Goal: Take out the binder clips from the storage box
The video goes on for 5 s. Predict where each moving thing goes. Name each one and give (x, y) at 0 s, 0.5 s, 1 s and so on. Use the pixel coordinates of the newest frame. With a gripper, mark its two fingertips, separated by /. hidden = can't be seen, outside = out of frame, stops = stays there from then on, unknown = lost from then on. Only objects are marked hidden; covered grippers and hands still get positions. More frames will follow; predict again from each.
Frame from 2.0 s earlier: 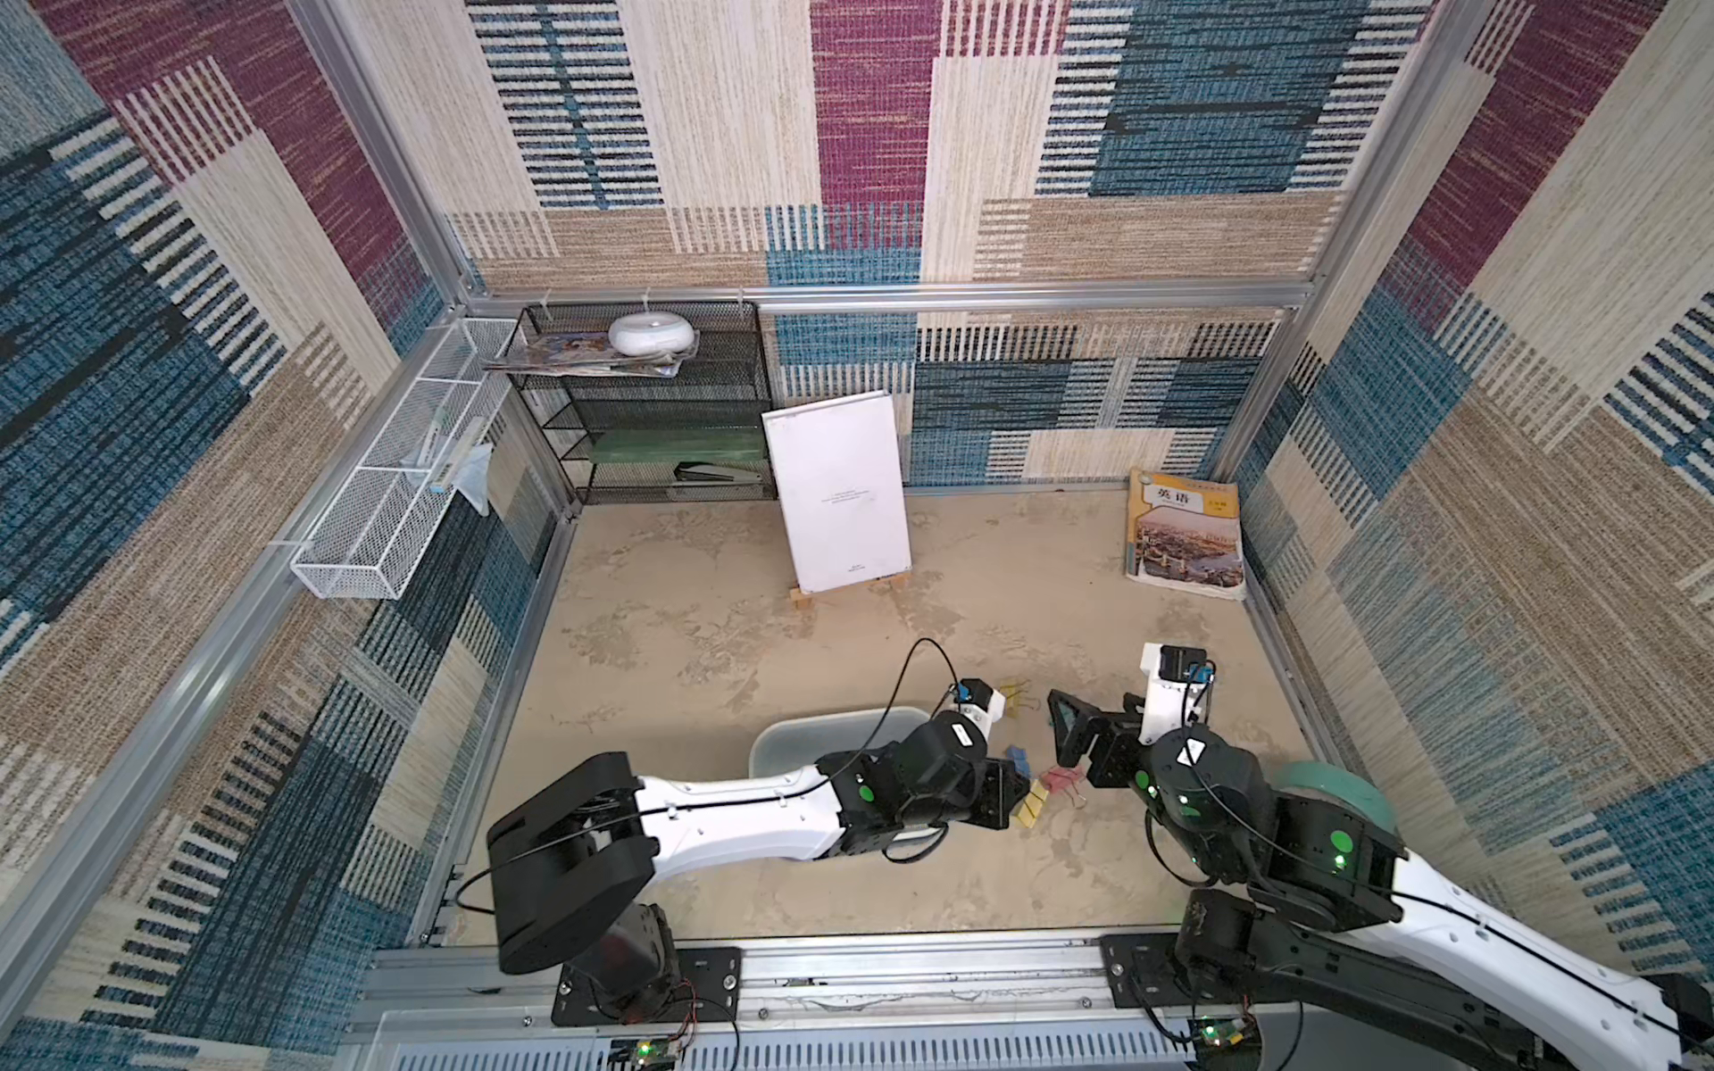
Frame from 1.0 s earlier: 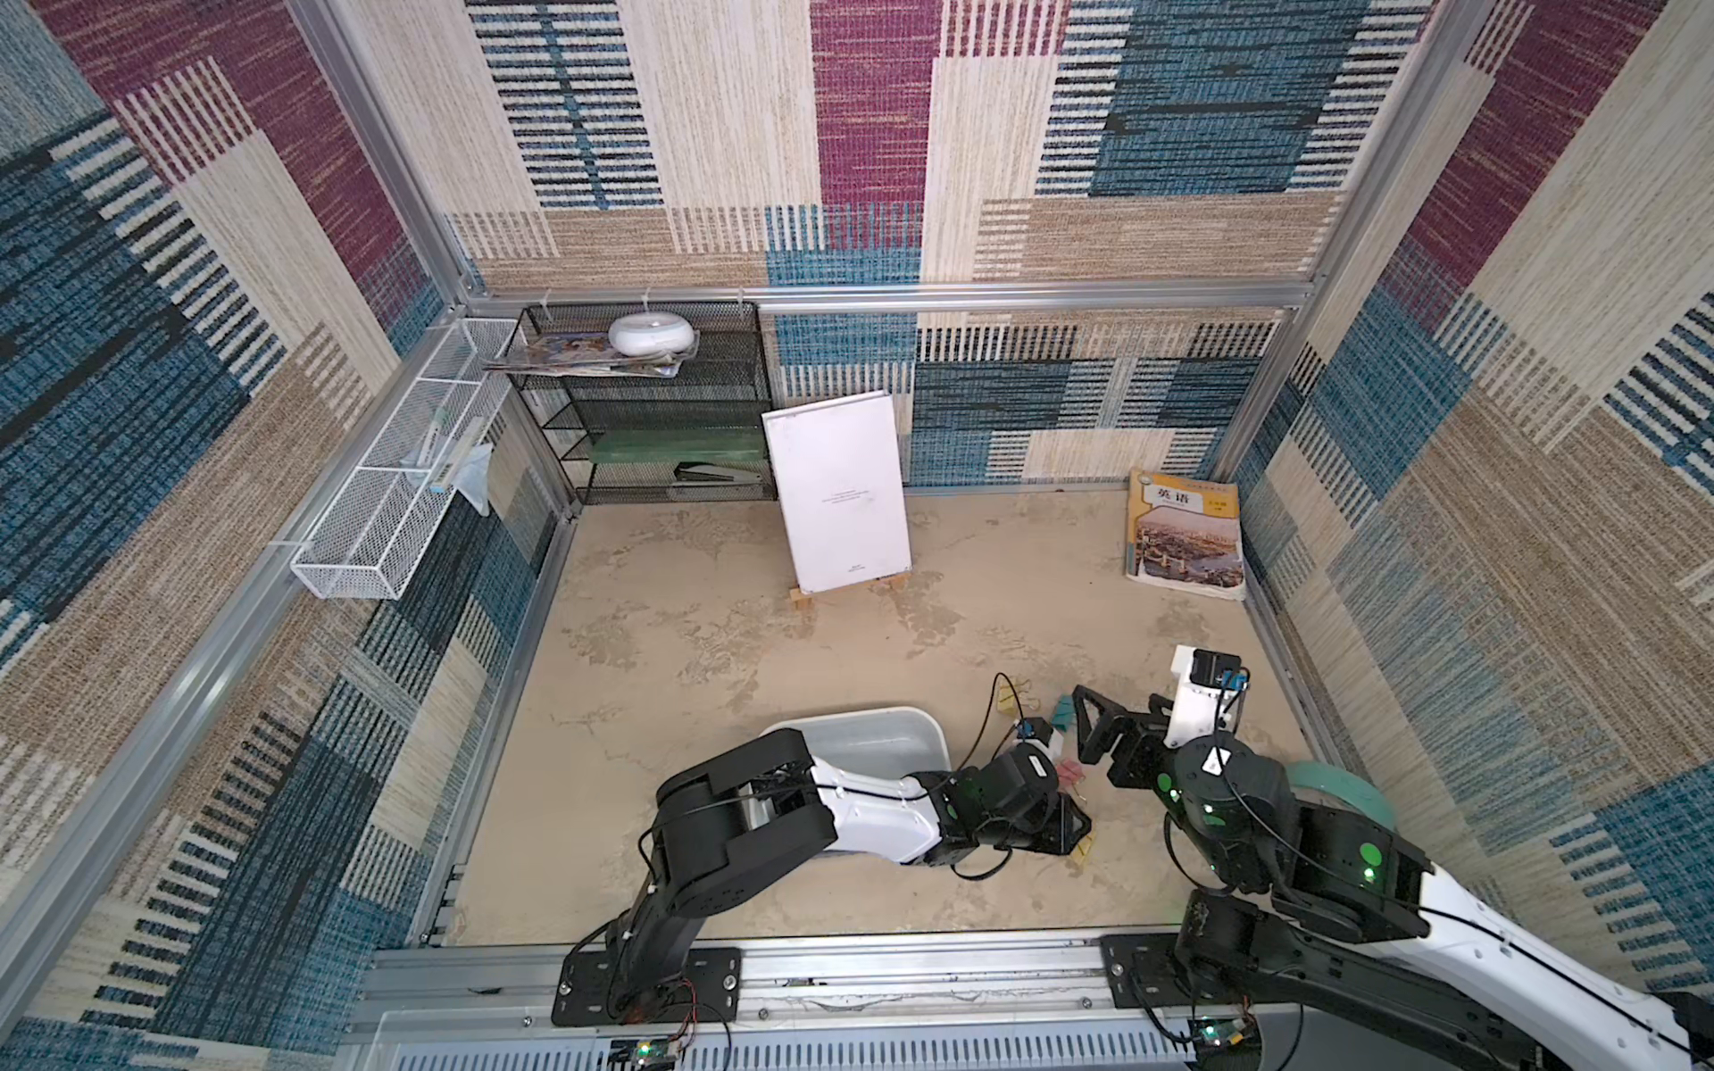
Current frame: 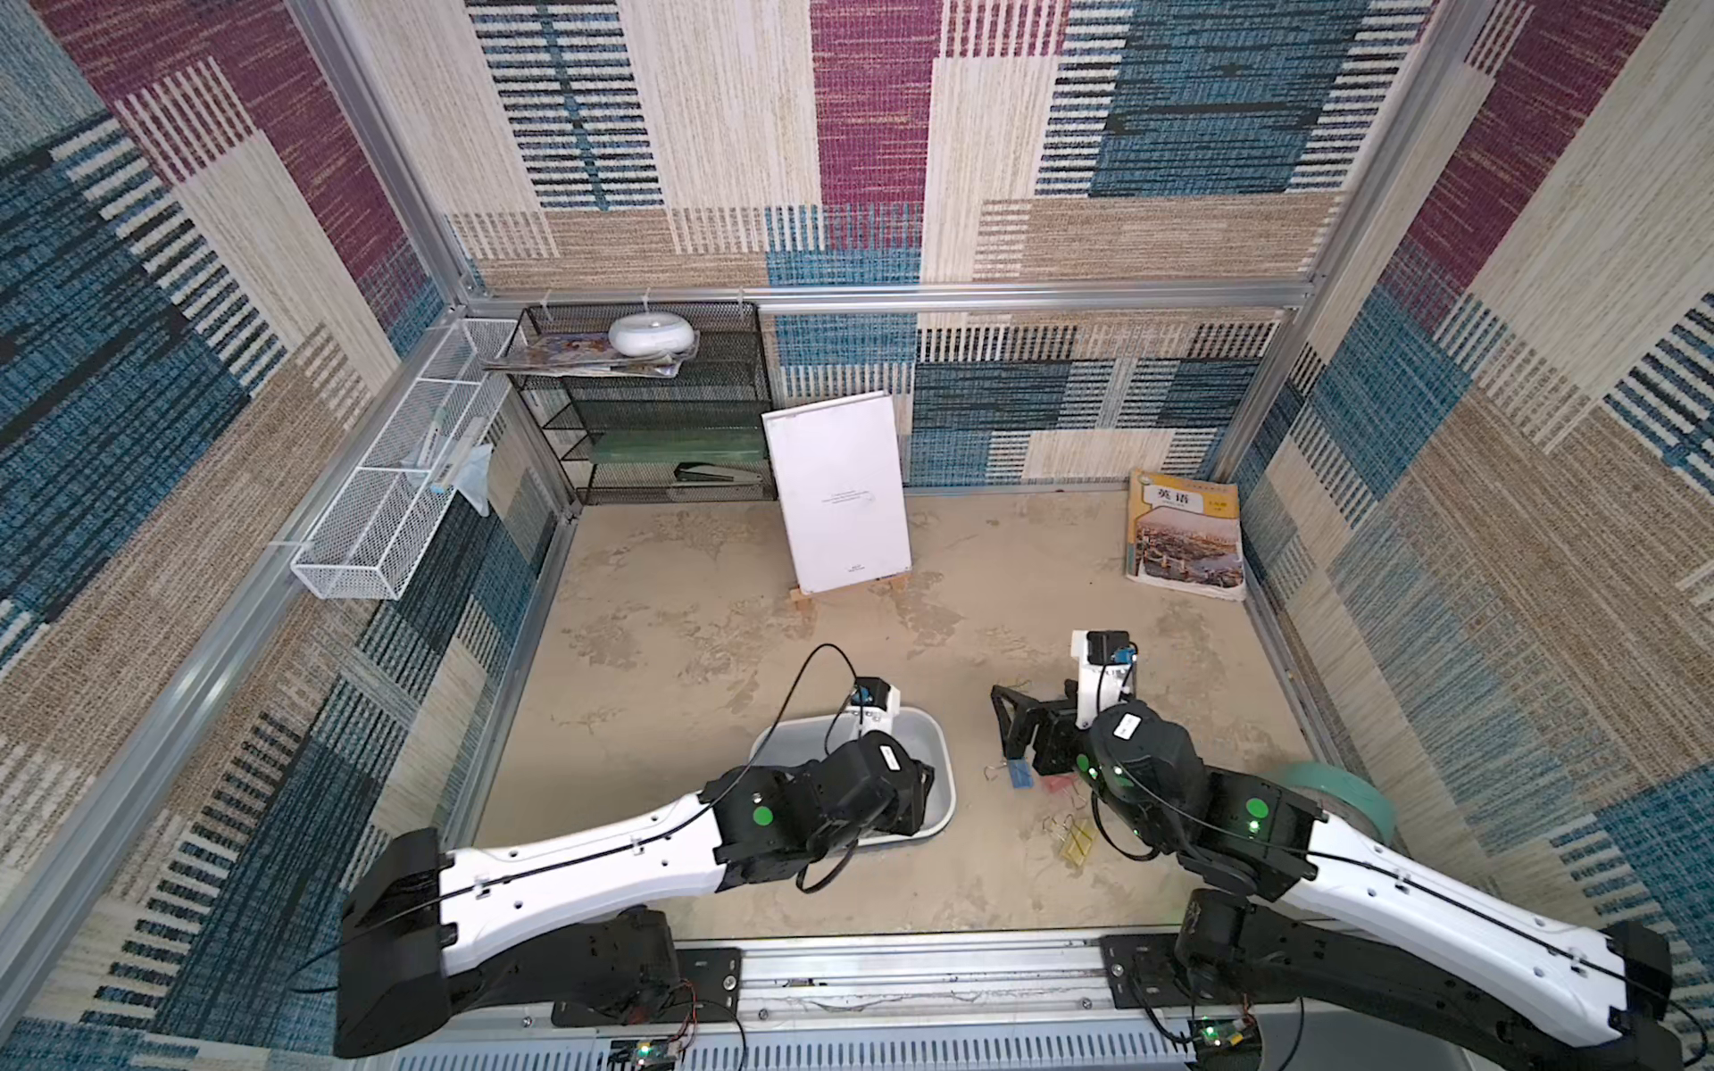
teal binder clip: hidden (795, 793) (795, 793) (795, 793) (796, 793) (797, 793) (791, 784) (808, 749) (924, 735) (1009, 785) (1031, 821)
robot's left gripper: (898, 769)/(932, 773) (759, 779)/(795, 773) (763, 798)/(796, 792) (767, 808)/(790, 797) (766, 818)/(786, 799) (776, 805)/(789, 790) (781, 784)/(783, 781) (790, 748)/(793, 745) (923, 729)/(926, 727) (1018, 782)/(1021, 781) (1020, 824)/(1023, 823)
robot's right gripper: (995, 691)/(1065, 685) (938, 698)/(1003, 679) (941, 693)/(1005, 675) (944, 697)/(1008, 680) (947, 705)/(1009, 686) (947, 709)/(1007, 689) (947, 709)/(1007, 689) (967, 696)/(1030, 680) (1022, 670)/(1091, 671) (1058, 661)/(1128, 672) (1057, 662)/(1127, 673)

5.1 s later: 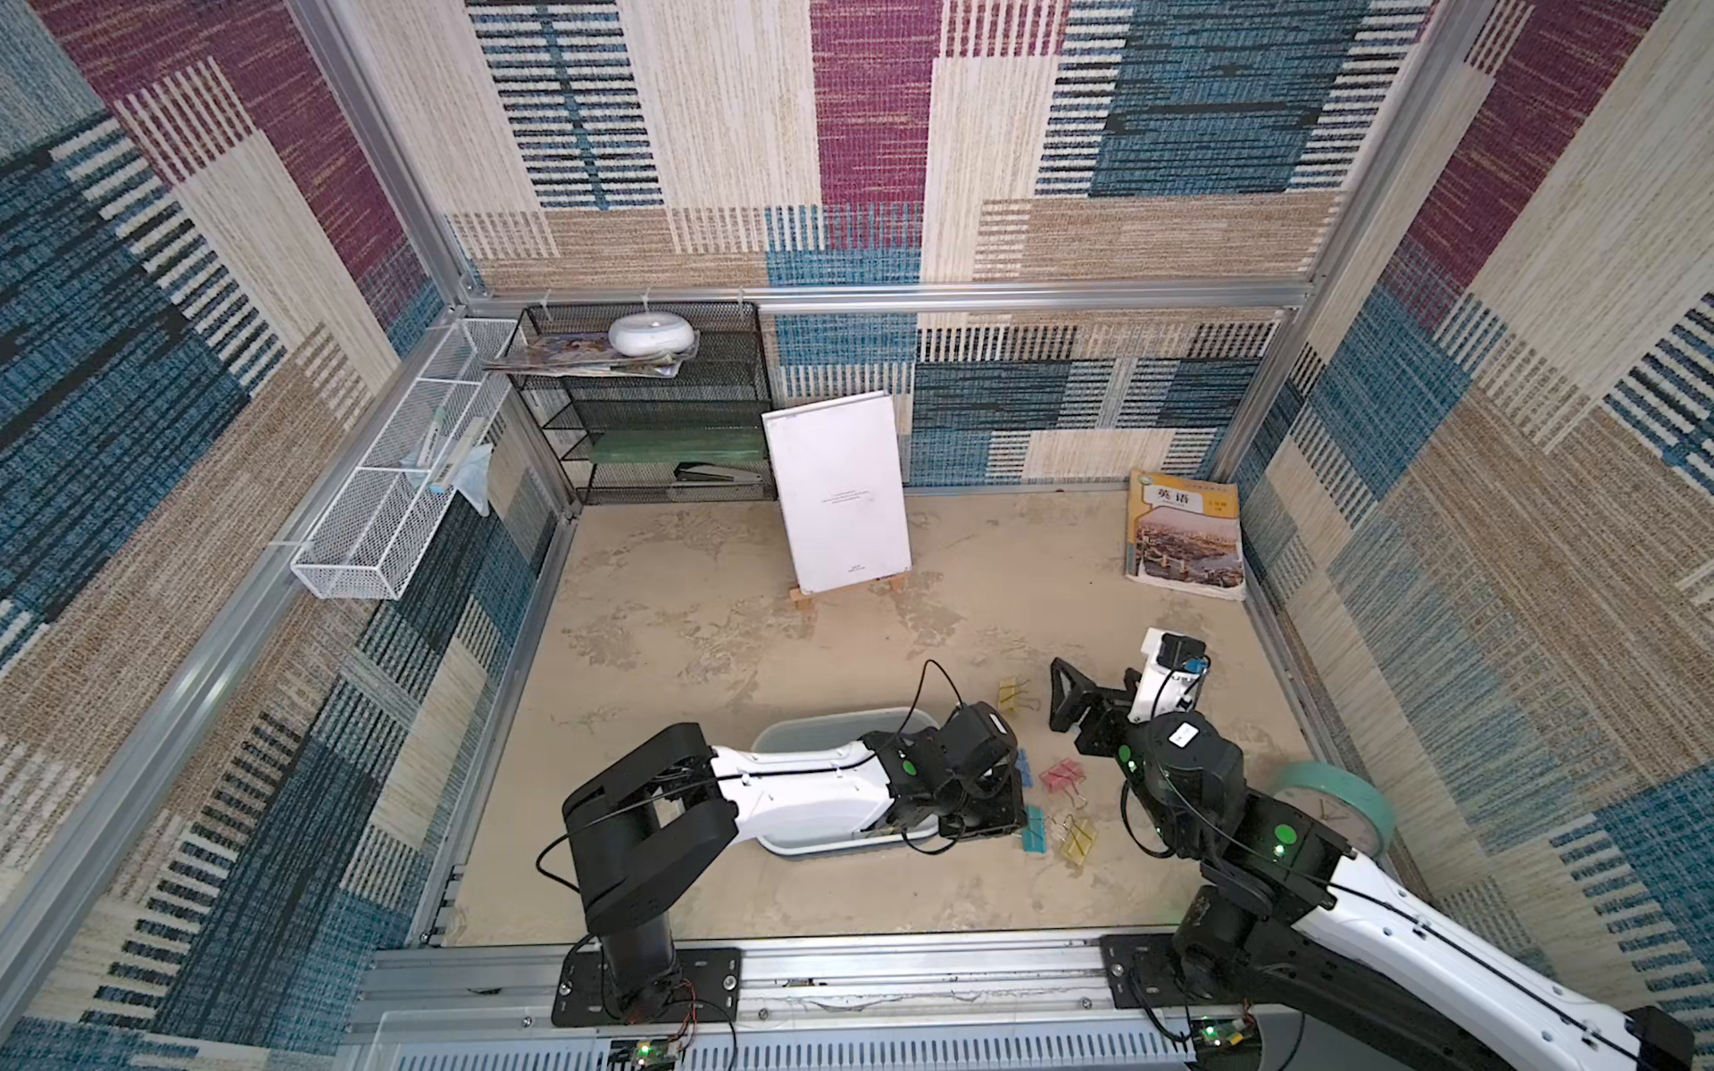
yellow binder clip: (878, 814) (878, 814) (878, 814) (878, 814) (878, 814) (878, 814) (878, 814) (878, 814) (878, 814) (878, 804) (876, 779)
robot's left gripper: (1023, 823)/(1026, 822) (1022, 823)/(1031, 822) (1000, 812)/(1039, 809) (888, 760)/(949, 753) (791, 768)/(860, 751) (776, 771)/(849, 755) (776, 707)/(851, 694) (803, 778)/(848, 766) (832, 822)/(862, 809) (857, 817)/(872, 811) (870, 791)/(873, 790)
robot's right gripper: (1055, 663)/(1125, 673) (1054, 663)/(1123, 673) (1048, 666)/(1118, 674) (1024, 674)/(1090, 674) (974, 687)/(1035, 674) (937, 687)/(996, 667) (931, 674)/(993, 657) (919, 625)/(986, 606) (941, 638)/(1009, 616) stops

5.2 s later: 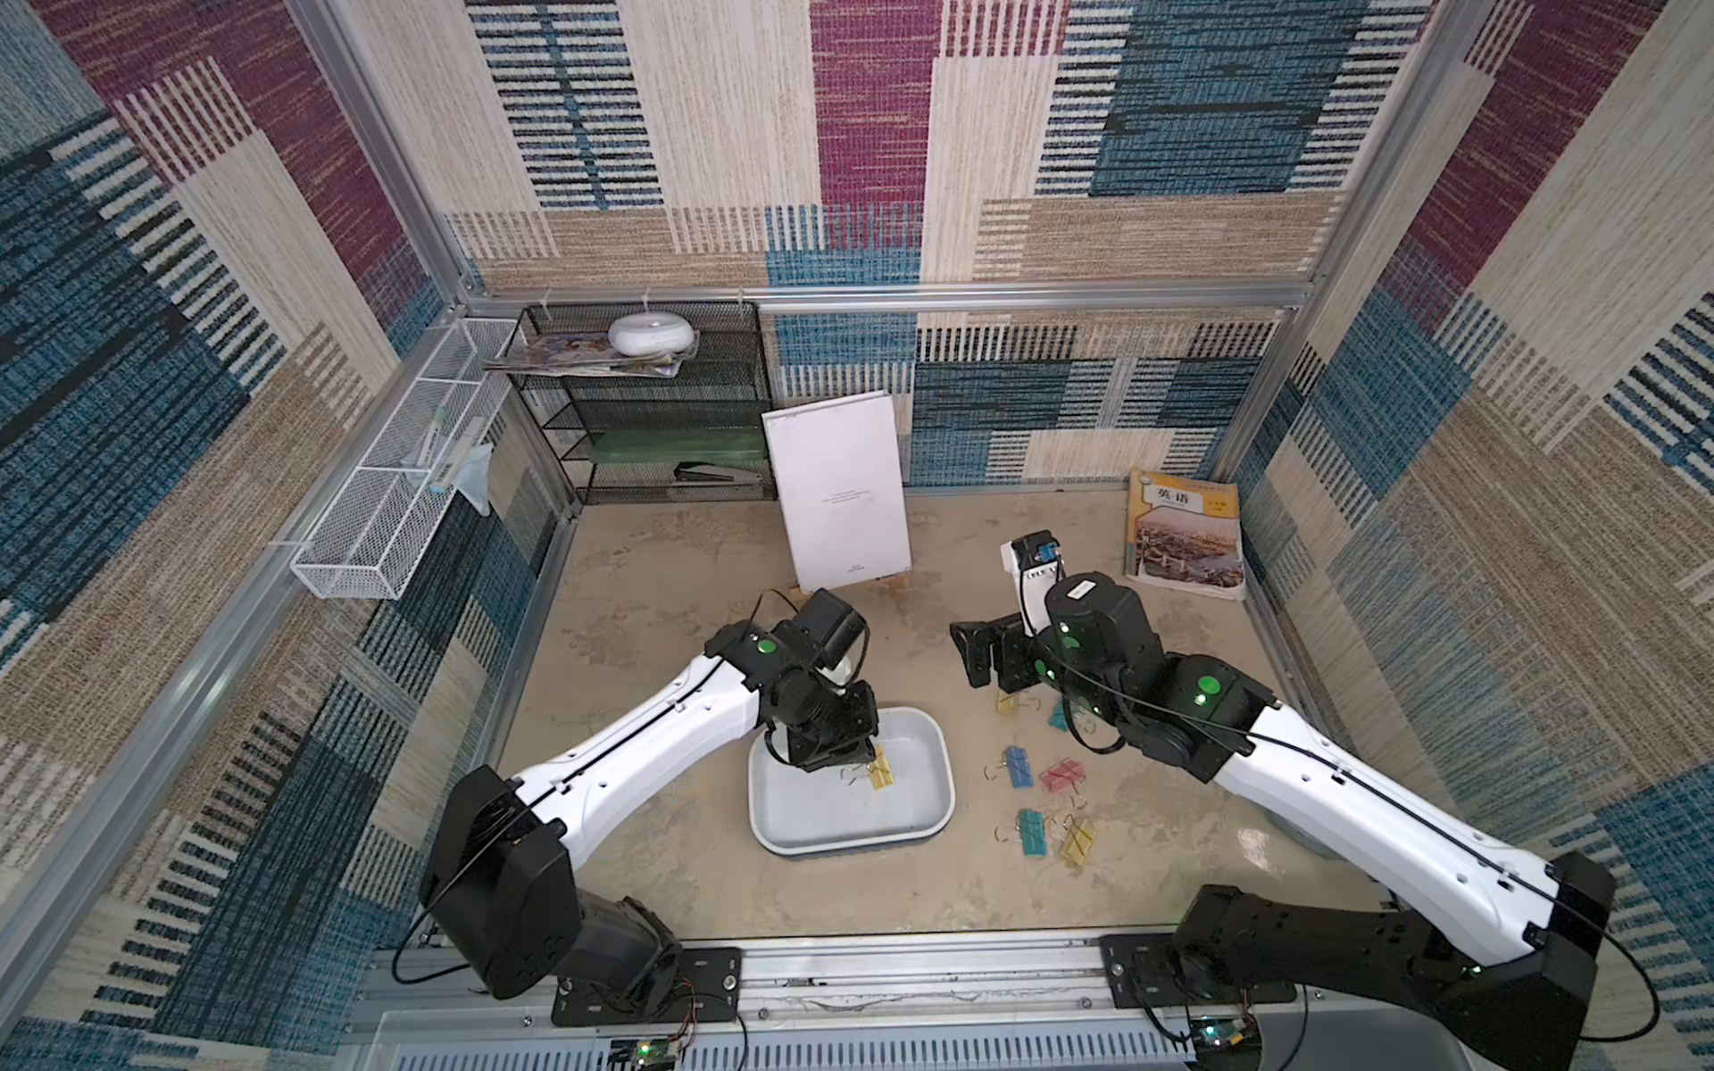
yellow binder clip: (876, 768) (932, 661) (977, 621) (999, 633) (1006, 641) stops
robot's left gripper: (871, 758)/(874, 757) (928, 641)/(931, 640) (972, 612)/(974, 611) (1006, 631)/(1008, 629) (1003, 648)/(1022, 638) (977, 611)/(1023, 590) (785, 597)/(850, 570) (580, 702)/(649, 661) (606, 678)/(674, 656) (627, 658)/(695, 644) (630, 657)/(698, 644)
robot's right gripper: (953, 628)/(1024, 605) (1005, 598)/(1081, 590) (1036, 589)/(1113, 590) (1036, 584)/(1113, 587) (1037, 586)/(1114, 588) (1034, 588)/(1109, 591) (1069, 580)/(1146, 591) (1137, 607)/(1210, 630) (1138, 633)/(1211, 650) (1125, 626)/(1197, 634) (1122, 625)/(1194, 632)

